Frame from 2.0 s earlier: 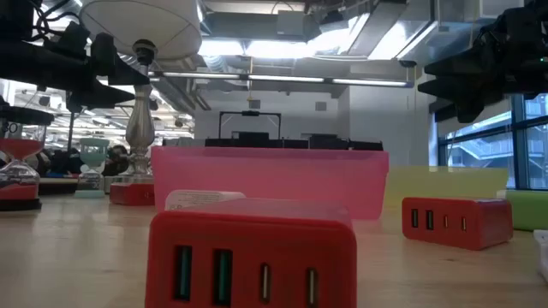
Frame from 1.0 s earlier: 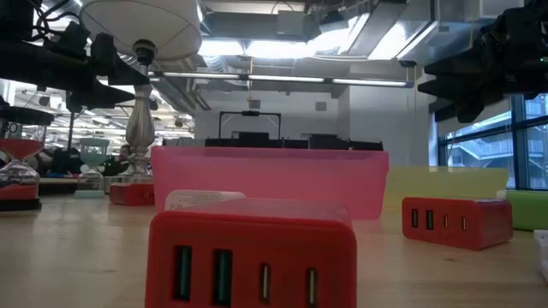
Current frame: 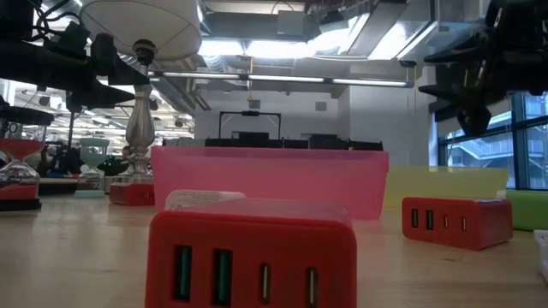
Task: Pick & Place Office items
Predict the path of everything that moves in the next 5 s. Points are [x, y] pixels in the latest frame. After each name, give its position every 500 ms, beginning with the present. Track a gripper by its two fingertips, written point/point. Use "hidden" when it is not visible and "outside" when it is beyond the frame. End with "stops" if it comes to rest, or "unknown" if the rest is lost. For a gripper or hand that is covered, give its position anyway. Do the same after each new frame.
small flat red block: hidden hidden hidden hidden hidden hidden hidden hidden hidden [456, 188] [415, 132]
robot's right gripper: [423, 61]/[418, 89] [422, 75]/[422, 100] [435, 101]/[447, 117] [451, 169]/[466, 172] [449, 179]/[461, 183] [422, 173]/[440, 177] [428, 183]/[444, 184] [439, 216]/[454, 210] [442, 215]/[451, 212] [445, 183]/[452, 181] [393, 103]/[402, 106]

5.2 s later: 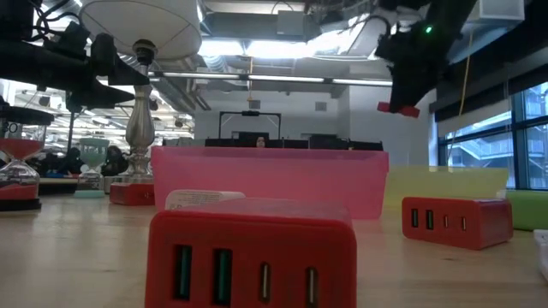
small flat red block: [398, 110] [403, 138] [407, 161] hidden hidden hidden hidden hidden hidden hidden hidden
robot's right gripper: [391, 113]/[401, 114] [395, 136]/[407, 135] [400, 172]/[412, 168] [400, 185]/[413, 180] [400, 184]/[412, 179] [397, 185]/[416, 178] [418, 116]/[427, 118] [498, 19]/[486, 50] outside/[538, 21] outside/[546, 46] outside

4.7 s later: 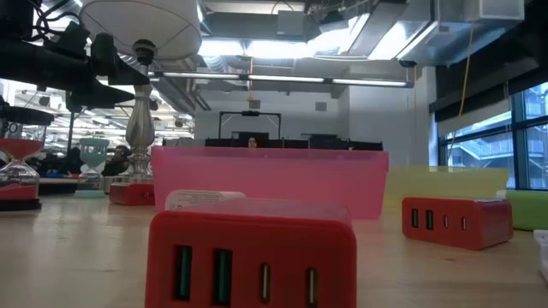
hourglass with orange sand: hidden hidden hidden hidden hidden [454, 114] [354, 115] hidden hidden hidden hidden
robot's right gripper: outside outside outside outside outside [465, 95]/[447, 103] [359, 103]/[356, 105] [311, 124]/[318, 124] [305, 154]/[317, 154] [301, 154]/[314, 155] [300, 154]/[315, 155]

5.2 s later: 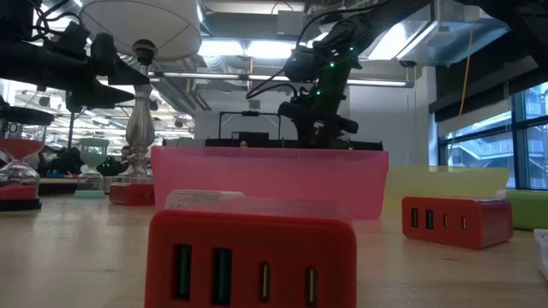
green charger block: [533, 210] [533, 210] [533, 210] [533, 210] [533, 210] [533, 210] [533, 210] [533, 210] [533, 210] [528, 206] [420, 83]
robot's right gripper: [301, 154]/[316, 156] [301, 154]/[317, 156] [300, 153]/[317, 155] [340, 105]/[353, 112] [398, 60]/[408, 70] [417, 44]/[435, 59] [472, 87]/[493, 105] [495, 172]/[525, 183] [525, 235]/[546, 230] [524, 219]/[530, 218] [407, 92]/[413, 99]

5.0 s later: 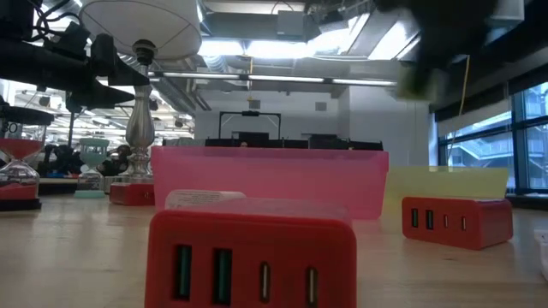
green charger block: [420, 83] [312, 116] [290, 167] [285, 189] [281, 198] stops
red USB charger: [457, 222] [457, 222] [457, 222] [457, 222] [457, 222] [457, 222] [457, 222] [457, 222] [457, 222] [458, 218] [459, 206]
robot's right gripper: [407, 92]/[413, 99] [276, 105]/[292, 114] [280, 180]/[297, 184] [275, 179]/[300, 185] [282, 115]/[300, 125] [393, 63]/[370, 74] [407, 42]/[373, 65] [448, 100]/[394, 117] [492, 173]/[417, 167] [500, 209]/[412, 193] [507, 236]/[421, 213]

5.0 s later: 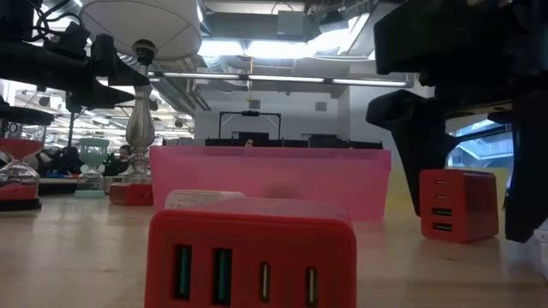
red USB charger: [459, 205] [478, 207] [482, 126] [409, 94] [309, 108] [294, 141] [294, 166] [294, 175] [297, 192] stops
robot's right gripper: [507, 236]/[421, 213] [500, 234]/[439, 219] [521, 184]/[486, 189] [317, 26]/[320, 44] [280, 109]/[288, 118] [278, 131]/[287, 138] [278, 165]/[289, 171] [276, 164]/[291, 172] [279, 152]/[301, 164] [386, 82]/[396, 99] outside

